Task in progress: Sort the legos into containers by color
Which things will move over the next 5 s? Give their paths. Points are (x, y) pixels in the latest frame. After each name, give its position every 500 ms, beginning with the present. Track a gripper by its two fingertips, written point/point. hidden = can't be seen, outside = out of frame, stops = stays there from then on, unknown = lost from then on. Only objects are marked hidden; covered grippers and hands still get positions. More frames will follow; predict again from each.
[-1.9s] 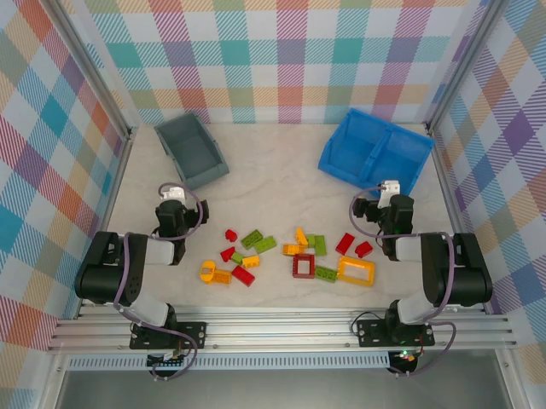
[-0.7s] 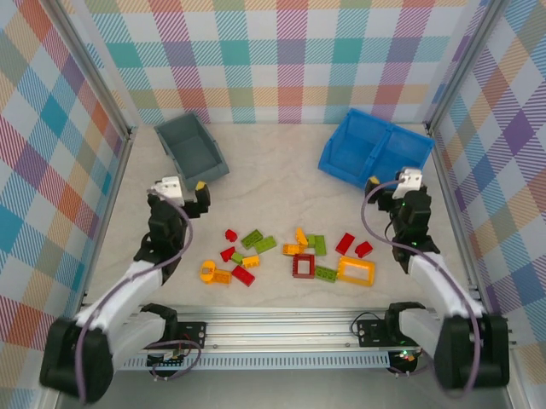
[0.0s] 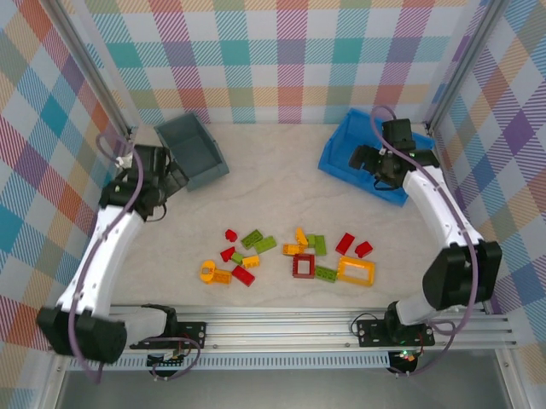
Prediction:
gray bin: (192, 151) (192, 151) (199, 155) (205, 158) (212, 162) (233, 170) (241, 173) stops
blue two-compartment bin: (376, 155) (376, 155) (365, 160) (354, 165) (343, 170) (325, 173) (320, 172) (319, 169) stops
robot's left gripper: (144, 196)/(174, 176) (149, 190)/(174, 171) (152, 179)/(174, 165) (167, 160)/(174, 156) (188, 165)/(190, 164) (222, 176)/(223, 176) (219, 174)/(220, 174) (218, 175)/(220, 175) (210, 170)/(224, 168) (241, 195)/(258, 195) (286, 265)/(302, 270)
robot's right gripper: (358, 161)/(384, 173) (363, 144)/(384, 155) (367, 153)/(375, 156) (351, 161)/(357, 162) (339, 171)/(346, 171) (321, 177)/(328, 177) (315, 171)/(321, 171) (314, 169)/(320, 170) (313, 164)/(330, 165) (359, 233)/(371, 240) (368, 274)/(381, 281)

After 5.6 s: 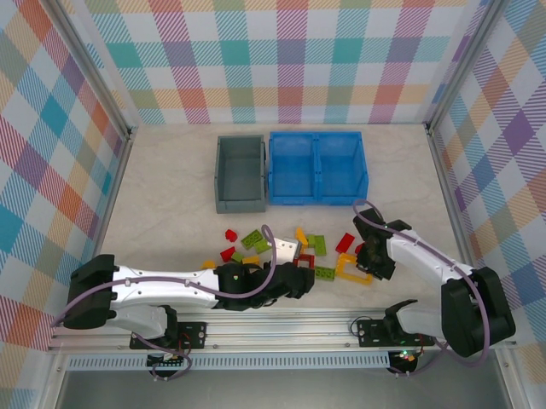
orange lego window frame: (355, 268) (349, 218) (344, 167) (336, 165) (332, 170) stops
red lego window frame: (304, 266) (303, 266) (303, 266) (303, 266) (303, 266) (303, 266) (303, 266) (296, 257) (266, 211) (243, 171) (245, 162)
red rectangular lego brick: (345, 244) (347, 239) (349, 234) (349, 233) (349, 233) (349, 233) (349, 233) (349, 233) (349, 233) (349, 233) hidden
robot's left gripper: (294, 267)/(310, 271) (295, 247)/(314, 251) (286, 200)/(308, 200) (289, 202)/(310, 204) (305, 202)/(326, 206) (265, 219)/(285, 218) (270, 260)/(283, 258) (286, 263)/(294, 263) (280, 245)/(281, 245) (228, 167)/(229, 167) (235, 160)/(236, 159)
robot's right gripper: (368, 270)/(373, 273) (372, 233)/(374, 233) (360, 165)/(361, 166) (343, 175)/(344, 175) (335, 169)/(341, 180) (330, 159)/(345, 170) (305, 272)/(321, 266) (339, 280)/(356, 278) (324, 274)/(341, 268) (265, 226)/(284, 219) (258, 203)/(277, 199)

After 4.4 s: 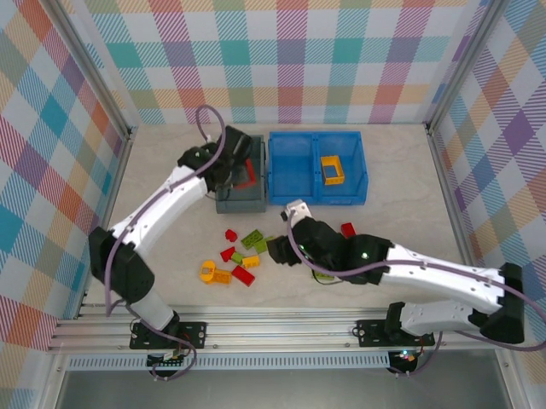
red lego window frame: (242, 174) (244, 159) (250, 174) stops
green studded lego brick: (323, 273) (323, 273) (323, 273) hidden hidden hidden (326, 266) (330, 268) (290, 198) (293, 181) hidden
robot's left gripper: (232, 177)/(233, 176) (232, 156)/(234, 156) (239, 168)/(246, 168) (231, 157)/(245, 155) (263, 230)/(282, 233) (260, 257)/(279, 260) (257, 261)/(276, 263) (263, 263)/(281, 265) (242, 235)/(264, 235) (260, 216)/(283, 218) (248, 220)/(270, 220)
robot's right gripper: (271, 240)/(290, 231) (259, 204)/(278, 200) (260, 205)/(280, 202) (298, 218)/(321, 217) (320, 271)/(348, 268) (320, 286)/(347, 278) (318, 262)/(338, 258) (325, 268)/(334, 267) (286, 199)/(295, 199) (290, 180)/(298, 181) (284, 174)/(299, 175)

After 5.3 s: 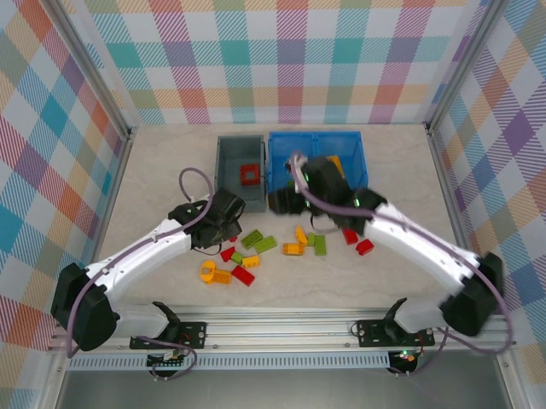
small red lego piece: (231, 235) hidden hidden hidden hidden hidden (233, 164) stops
orange curved lego piece: (301, 237) hidden hidden hidden (301, 237) (301, 237) (301, 237) (301, 237) (301, 237) (302, 235) (307, 223)
small green square lego: (310, 240) hidden hidden hidden hidden hidden (310, 240) (310, 240) (310, 240) (314, 240) (334, 240)
green rectangular lego brick: (320, 245) hidden hidden hidden (320, 245) (320, 245) (320, 245) (320, 245) (320, 245) (327, 248) (362, 263)
robot's left gripper: (213, 235)/(231, 226) (223, 239)/(236, 228) (226, 233)/(231, 229) (235, 184)/(240, 181) (231, 161)/(236, 159) (228, 163)/(239, 160) (225, 148)/(239, 144) (239, 208)/(257, 204) (238, 241)/(255, 237) (238, 243)/(256, 238) (251, 242)/(268, 240)
robot's right gripper: (271, 198)/(287, 193) (261, 271)/(272, 256) (263, 264)/(276, 250) (271, 232)/(289, 222) (262, 212)/(281, 205) (243, 205)/(261, 198) (267, 214)/(285, 208) (292, 226)/(309, 222) (287, 232)/(301, 226) (294, 238)/(303, 234) (299, 222)/(305, 220)

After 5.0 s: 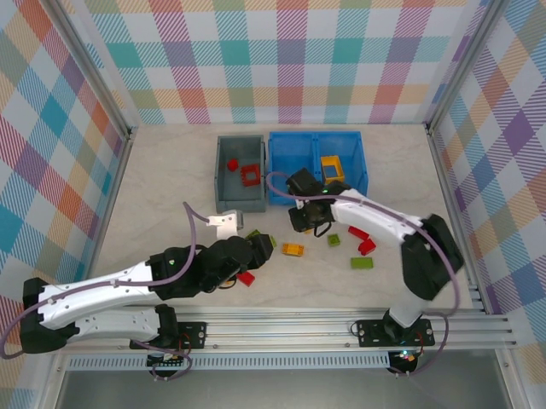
orange curved lego piece: (307, 223) (333, 174) hidden hidden hidden hidden (346, 164) stops
robot's left gripper: (250, 242)/(268, 239) (292, 232)/(312, 232) (323, 190)/(341, 189) (320, 198)/(339, 197) (250, 226)/(269, 225) (240, 237)/(256, 245) (232, 238)/(247, 246) (237, 240)/(251, 248) (244, 238)/(252, 243) (261, 200)/(270, 203) (291, 185)/(299, 186)
robot's right gripper: (299, 223)/(305, 221) (341, 164)/(347, 164) (343, 151)/(349, 150) (335, 155)/(348, 153) (317, 145)/(335, 143) (292, 250)/(308, 245) (287, 249)/(303, 245) (284, 250)/(299, 246) (282, 250)/(297, 246) (298, 228)/(313, 221) (309, 204)/(326, 200)

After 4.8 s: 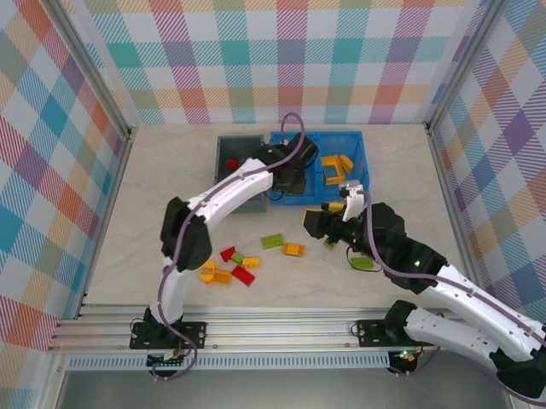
orange lego brick: (293, 250) (293, 250) (293, 250) (293, 250) (293, 250) hidden (293, 250) (300, 249) (316, 222) (332, 196) (345, 175)
robot's left gripper: (285, 184)/(294, 185) (288, 187)/(297, 187) (288, 194)/(301, 194) (277, 171)/(291, 170) (233, 210)/(251, 207) (212, 253)/(228, 247) (217, 251)/(232, 245) (220, 250)/(235, 243) (264, 228)/(282, 224) (287, 213)/(305, 211) (323, 208)/(343, 211)
robot's right gripper: (304, 211)/(321, 206) (309, 204)/(327, 200) (304, 206)/(322, 203) (306, 212)/(325, 209) (295, 231)/(315, 223) (287, 263)/(305, 246) (290, 255)/(305, 240) (297, 250)/(305, 245) (339, 187)/(349, 186) (344, 171)/(353, 170) (345, 175)/(356, 174)

